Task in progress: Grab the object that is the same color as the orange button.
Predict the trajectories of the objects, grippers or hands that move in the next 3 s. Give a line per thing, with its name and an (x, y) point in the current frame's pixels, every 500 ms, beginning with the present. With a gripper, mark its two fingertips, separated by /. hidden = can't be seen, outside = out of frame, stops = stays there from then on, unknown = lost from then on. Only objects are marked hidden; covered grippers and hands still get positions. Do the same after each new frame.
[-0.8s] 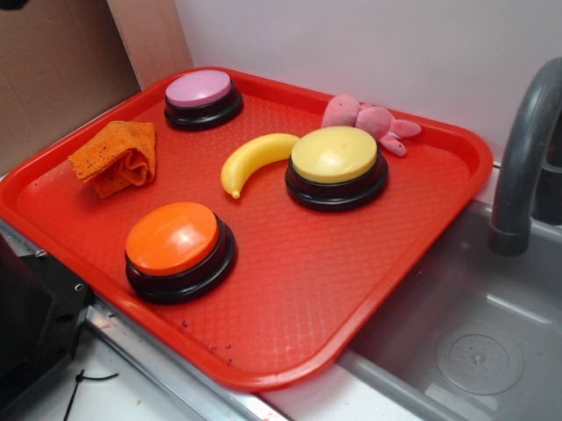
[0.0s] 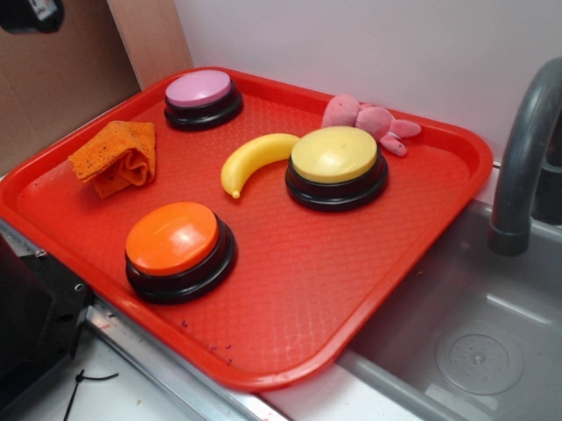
orange cloth: (116, 157) (116, 157) (116, 157) (115, 161) (114, 168) (108, 133) (104, 112)
black robot gripper: outside (11, 89)/(83, 70) (49, 131)/(115, 112) (75, 166)/(139, 147) (87, 174)/(133, 156) (89, 128)/(121, 125) (90, 100)/(113, 107)

